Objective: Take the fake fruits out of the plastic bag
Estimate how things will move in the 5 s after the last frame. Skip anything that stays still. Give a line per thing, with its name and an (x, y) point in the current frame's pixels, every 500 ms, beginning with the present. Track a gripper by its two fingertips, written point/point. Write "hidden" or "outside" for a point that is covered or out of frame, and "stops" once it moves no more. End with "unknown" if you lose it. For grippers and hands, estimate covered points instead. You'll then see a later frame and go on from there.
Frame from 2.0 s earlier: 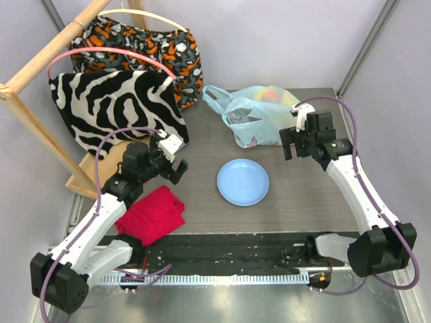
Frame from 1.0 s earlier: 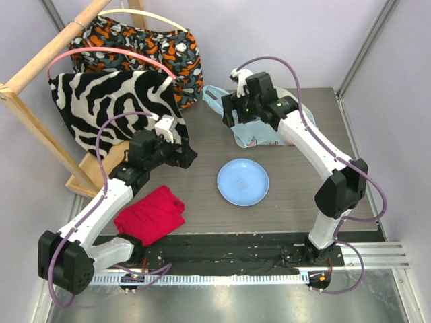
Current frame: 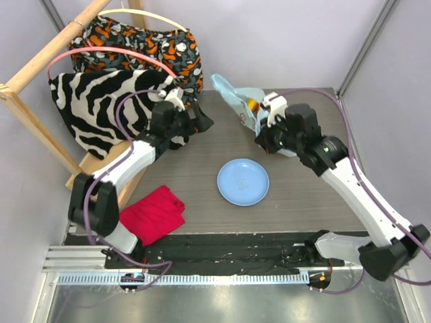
light blue plastic bag: (263, 118) (264, 130) (269, 129) (258, 101) (255, 124) (257, 129) (254, 130) (249, 138) (250, 134) stops
small orange pumpkin: hidden hidden hidden hidden (265, 135) (266, 137) (269, 138) hidden (258, 137) (258, 131) (246, 167)
oblong yellow fruit: (253, 106) hidden (262, 135) hidden (273, 128) (275, 130) hidden hidden hidden hidden (269, 131)
pair of long yellow bananas: hidden (246, 122) hidden hidden (234, 116) (234, 118) (230, 125) (230, 125) (229, 123) stops
red fruit: hidden hidden hidden hidden (243, 118) (243, 117) (236, 127) (238, 123) (237, 126) (238, 125) (236, 121)
round yellow-green fruit: hidden hidden hidden hidden (253, 124) (254, 126) (251, 131) (251, 133) hidden (249, 129) (253, 129)
zebra-striped cloth: (117, 110) (113, 105) (113, 105) (127, 100) (105, 127) (101, 131) stops
pink hanger: (111, 64) (109, 62) (108, 60) (105, 62) (94, 80) (93, 84) stops
robot's left gripper: (196, 126)/(213, 122) (214, 117)/(231, 111) (220, 106)/(221, 106) (215, 65)/(215, 65) (211, 136)/(211, 136) (221, 143)/(221, 143) (212, 149)/(212, 149) (207, 157)/(207, 157) (207, 157)/(207, 157) (208, 157)/(208, 157) (210, 154)/(210, 154)
robot's right gripper: (255, 140)/(255, 140) (267, 166)/(267, 166) (281, 134)/(281, 134) (288, 66)/(288, 66) (289, 155)/(302, 152) (260, 129)/(272, 116) (254, 140)/(258, 137) (262, 158)/(268, 154) (256, 144)/(273, 137) (254, 140)/(268, 132) (240, 168)/(249, 151)

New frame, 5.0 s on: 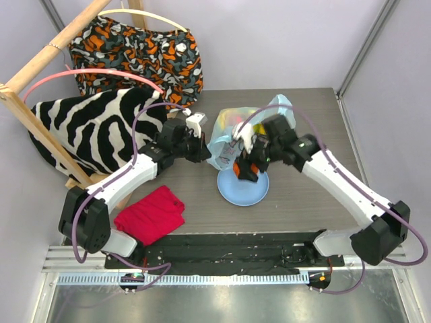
small orange pumpkin: (245, 169) (251, 194) (246, 192) stops
oblong yellow fruit: (269, 131) (270, 130) (270, 131) (269, 132) (261, 130) (259, 131) (273, 141) (237, 167) (221, 178) (222, 183) (227, 189)
yellow banana bunch: (263, 120) (265, 119) (265, 119) hidden hidden hidden hidden hidden (264, 129) (261, 129) (259, 129)
red fruit: (236, 120) (236, 120) (236, 121) (235, 121) (235, 123) (235, 123) (235, 119) (236, 128) hidden (238, 130) (238, 131)
robot's left gripper: (210, 154)/(210, 154) (205, 149)/(205, 149) (204, 148)/(204, 148) (204, 150)/(205, 150) (206, 151)/(206, 151) (208, 149)/(208, 149) (212, 137)/(212, 137) (212, 134)/(212, 134) (210, 133)/(211, 133) (207, 131)/(208, 131) (207, 132)/(208, 132)
robot's right gripper: (240, 175)/(248, 159) (241, 199)/(246, 182) (238, 189)/(242, 169) (245, 144)/(250, 137) (262, 131)/(272, 120) (267, 130)/(271, 124) (265, 140)/(270, 131) (228, 170)/(230, 160) (216, 180)/(218, 171) (217, 183)/(223, 176) (220, 191)/(230, 181)

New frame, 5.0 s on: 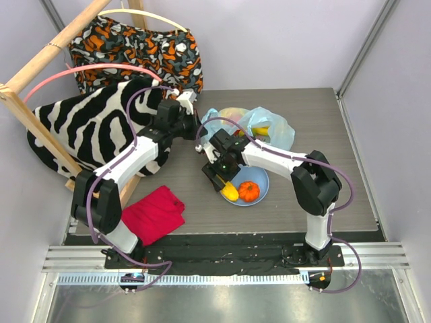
light blue plastic bag: (249, 135) (250, 133) (250, 130) (252, 136) (254, 142) (253, 143) (251, 140) (250, 135) (250, 130) (249, 125) (248, 120)
yellow banana bunch: (259, 129) hidden hidden hidden (269, 125) hidden hidden hidden (267, 127) hidden hidden
robot's left gripper: (207, 131)/(207, 131) (211, 124)/(211, 124) (214, 129)/(214, 129) (214, 130)/(214, 130) (213, 127)/(213, 127) (208, 148)/(208, 149) (207, 141)/(207, 141) (207, 140)/(208, 140) (204, 138)/(204, 139) (206, 140)/(206, 140) (208, 141)/(208, 141)
robot's right gripper: (218, 189)/(227, 180) (227, 179)/(237, 167) (247, 148)/(250, 145) (267, 117)/(271, 114) (291, 148)/(296, 144) (268, 143)/(275, 136) (250, 148)/(252, 143) (245, 127)/(246, 125) (260, 142)/(260, 142) (261, 128)/(264, 123) (262, 123)/(269, 112)

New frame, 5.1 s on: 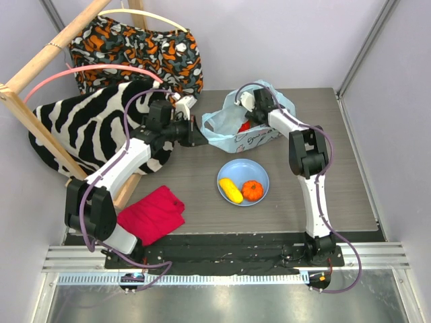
light blue plastic bag: (248, 119) (244, 119) (246, 118) (242, 121) (239, 126) (241, 125) (240, 122) stops
pair of long yellow bananas: hidden hidden hidden hidden (225, 133) (227, 135) hidden (240, 131) (244, 134) (226, 163) (229, 166)
red fruit: (246, 127) (242, 127) (240, 127) (238, 128) (234, 131) hidden hidden hidden (233, 136) (232, 133) (234, 133)
round yellow-green fruit: hidden hidden (275, 121) hidden (269, 129) hidden hidden (265, 131) hidden (246, 123) hidden
robot's left gripper: (208, 141)/(208, 141) (206, 146)/(206, 146) (214, 137)/(214, 137) (213, 149)/(214, 149) (197, 160)/(197, 160) (196, 156)/(196, 156) (197, 154)/(197, 154) (203, 138)/(203, 138) (199, 137)/(199, 137) (202, 122)/(202, 122) (199, 126)/(199, 126)
robot's right gripper: (263, 121)/(270, 110) (264, 110)/(264, 109) (266, 107)/(266, 107) (263, 137)/(265, 135) (229, 140)/(236, 134) (221, 143)/(233, 136) (225, 144)/(229, 142) (248, 152)/(250, 147) (258, 150)/(260, 144) (250, 180)/(247, 173) (253, 174)/(251, 168)

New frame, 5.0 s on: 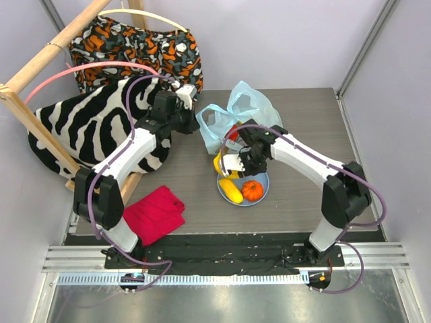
light blue plastic bag: (240, 120) (240, 120) (241, 120) (241, 120) (241, 119) (241, 119) (240, 118) (241, 118) (245, 121) (248, 127) (249, 127)
pair of long yellow bananas: (229, 166) (242, 169) stops
yellow banana bunch: hidden hidden hidden hidden hidden (252, 119) (252, 119) hidden hidden (259, 138) (258, 136)
red fruit: (234, 133) (234, 133) (235, 134) (236, 135) (236, 134) (235, 132) (234, 129) (236, 128) (240, 133) (237, 142) (237, 142)
round yellow-green fruit: hidden (244, 125) (245, 125) (247, 126) hidden hidden hidden hidden (260, 126) hidden hidden
robot's left gripper: (199, 126)/(199, 126) (200, 128)/(200, 128) (201, 128)/(202, 128) (203, 129)/(203, 129) (205, 130)/(205, 130) (199, 129)/(199, 130) (200, 136)/(201, 136) (203, 136)/(203, 136) (210, 129)/(210, 129) (214, 125)/(214, 125) (216, 123)/(216, 123)
robot's right gripper: (253, 174)/(251, 168) (259, 179)/(258, 173) (258, 181)/(258, 175) (264, 181)/(263, 166) (248, 140)/(251, 131) (247, 125)/(252, 116) (246, 116)/(252, 102) (256, 123)/(258, 116) (257, 122)/(261, 115) (255, 140)/(259, 134) (258, 132)/(259, 130)

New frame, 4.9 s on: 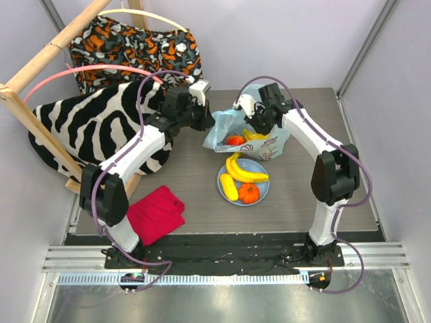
light blue plastic bag: (249, 127) (249, 126) (248, 124) (250, 125) (251, 131) (250, 132) (250, 130) (252, 129) (255, 131) (256, 116) (252, 111)
yellow banana bunch: (258, 137) (258, 135) (259, 134) (259, 132) (260, 135) (261, 136) (262, 134) (261, 129) (250, 112) (261, 142) (267, 158)
red fruit: (236, 142) (237, 141) (235, 136) (234, 136) (238, 139) (240, 140) (239, 139) (239, 139) (238, 139) (248, 126) (253, 119)
robot's left gripper: (216, 123)/(216, 123) (219, 124)/(219, 124) (219, 126)/(219, 126) (220, 120)/(220, 120) (218, 133)/(218, 133) (221, 136)/(221, 136) (221, 137)/(221, 137) (222, 135)/(222, 135) (223, 121)/(223, 122) (226, 93)/(226, 93) (212, 85)/(225, 86)
robot's right gripper: (258, 131)/(259, 130) (250, 138)/(257, 127) (251, 135)/(255, 128) (247, 111)/(248, 110) (276, 166)/(277, 164) (259, 135)/(266, 126) (257, 133)/(262, 121) (258, 132)/(261, 125) (246, 109)/(251, 102) (243, 159)/(245, 153) (259, 146)/(264, 141)

